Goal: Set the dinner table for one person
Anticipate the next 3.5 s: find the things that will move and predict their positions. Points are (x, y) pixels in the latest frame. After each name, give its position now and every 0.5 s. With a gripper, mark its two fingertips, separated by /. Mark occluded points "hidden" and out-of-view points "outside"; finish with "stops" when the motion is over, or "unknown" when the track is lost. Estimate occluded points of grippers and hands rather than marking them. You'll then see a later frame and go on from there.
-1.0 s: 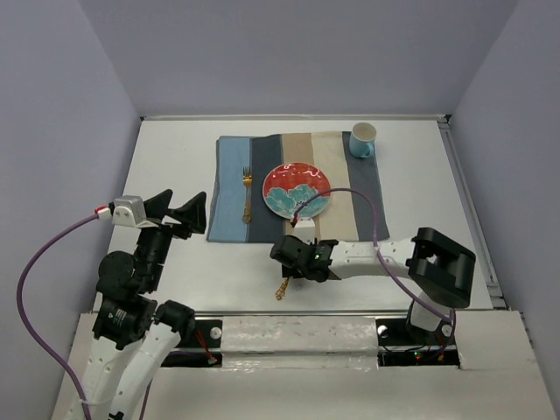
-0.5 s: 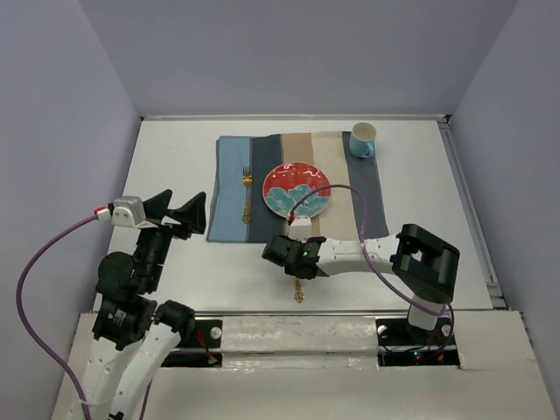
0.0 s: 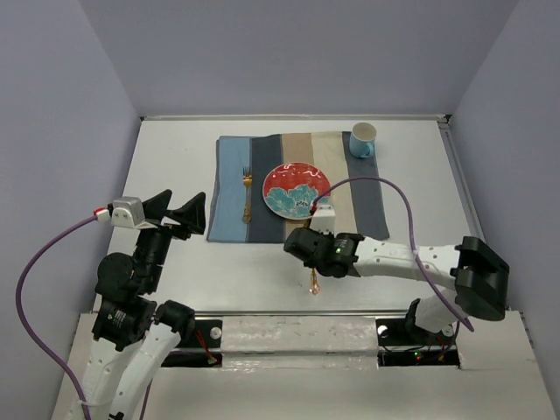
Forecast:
gold spoon: (312, 260) (341, 180) stops
robot's right gripper: (313, 250)/(313, 250) (343, 173)/(343, 173) (343, 177)/(343, 177) (343, 182)/(343, 182) (342, 182)/(342, 182) (341, 181)/(345, 181) (345, 162)/(349, 162) (378, 176)/(399, 169)

